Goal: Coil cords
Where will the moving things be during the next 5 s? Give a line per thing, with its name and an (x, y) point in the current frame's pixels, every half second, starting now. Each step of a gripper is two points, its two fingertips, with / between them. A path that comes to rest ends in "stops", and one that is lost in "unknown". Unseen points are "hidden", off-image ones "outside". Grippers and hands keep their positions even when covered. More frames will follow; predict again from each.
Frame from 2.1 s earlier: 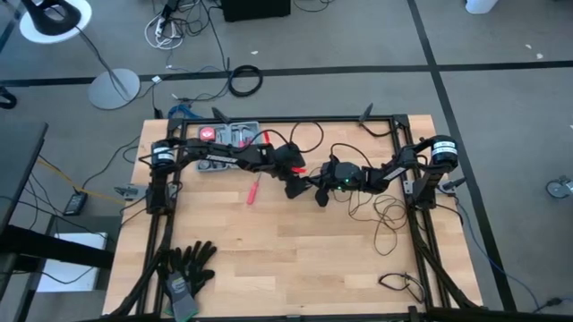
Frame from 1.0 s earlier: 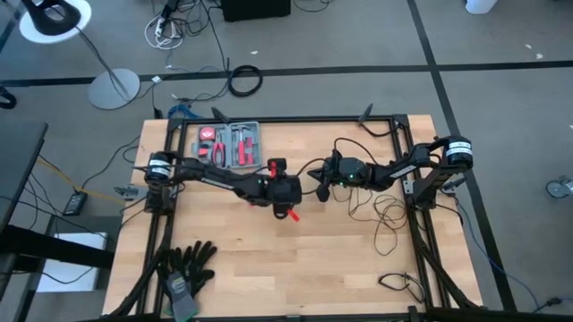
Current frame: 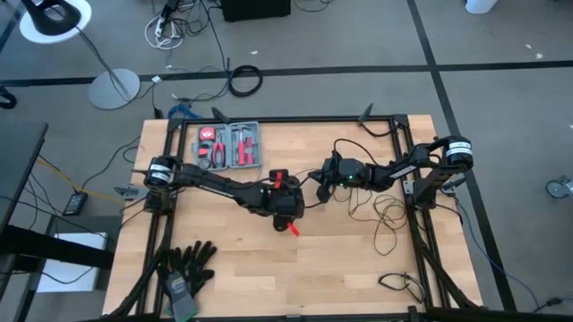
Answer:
black cord spool: hidden (290, 185) (290, 185) (290, 185) (290, 185) (290, 186) (288, 186) (286, 186) (289, 186) (303, 186) (318, 186)
robot's left gripper: (289, 188)/(290, 197) (285, 173)/(287, 181) (283, 163)/(285, 170) (284, 146)/(289, 157) (288, 162)/(292, 173) (287, 170)/(290, 181) stops
robot's right gripper: (308, 175)/(308, 174) (308, 176)/(308, 176) (308, 176)/(308, 176) (308, 173)/(309, 172) (306, 175)/(306, 174) (305, 176)/(306, 175) (304, 178)/(304, 177) (300, 172)/(300, 168) (302, 177)/(303, 170) (296, 176)/(297, 170) (315, 179)/(315, 178)

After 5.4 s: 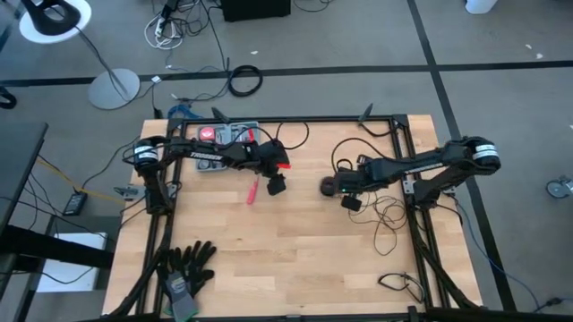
black cord spool: (329, 186) (312, 194) (308, 199) (307, 201) (306, 201) (295, 190) (289, 185) (286, 182) (286, 182) stops
robot's left gripper: (282, 166)/(285, 178) (293, 164)/(296, 176) (300, 172)/(302, 184) (307, 183)/(308, 196) (304, 187)/(306, 199) (294, 176)/(296, 188) (284, 168)/(287, 179) stops
robot's right gripper: (351, 183)/(351, 182) (319, 187)/(319, 187) (325, 188)/(325, 188) (322, 186)/(322, 186) (315, 183)/(315, 183) (326, 189)/(326, 189) (371, 191)/(371, 191) (331, 183)/(331, 183) (313, 184)/(314, 180) (293, 192)/(296, 183) (308, 197)/(308, 197)

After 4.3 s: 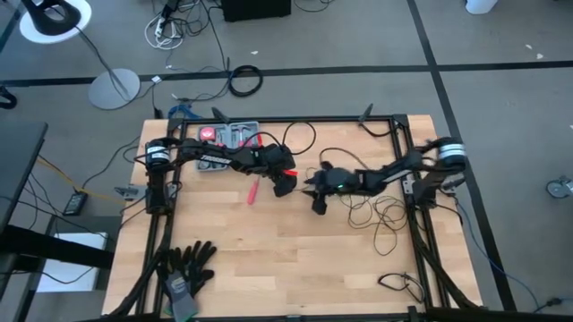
robot's left gripper: (286, 167)/(290, 178) (286, 167)/(290, 179) (285, 165)/(290, 177) (288, 171)/(291, 182) (286, 167)/(289, 178) (284, 166)/(286, 178) (259, 161)/(263, 173) (253, 162)/(257, 174) (251, 170)/(253, 182) (234, 178)/(234, 191) (225, 183)/(223, 196)
robot's right gripper: (303, 191)/(305, 183) (293, 193)/(294, 191) (335, 199)/(335, 199) (324, 196)/(325, 194) (318, 196)/(319, 191) (312, 195)/(314, 190) (309, 203)/(310, 195) (331, 191)/(334, 179) (332, 198)/(336, 185) (342, 191)/(345, 179) (351, 191)/(352, 181)

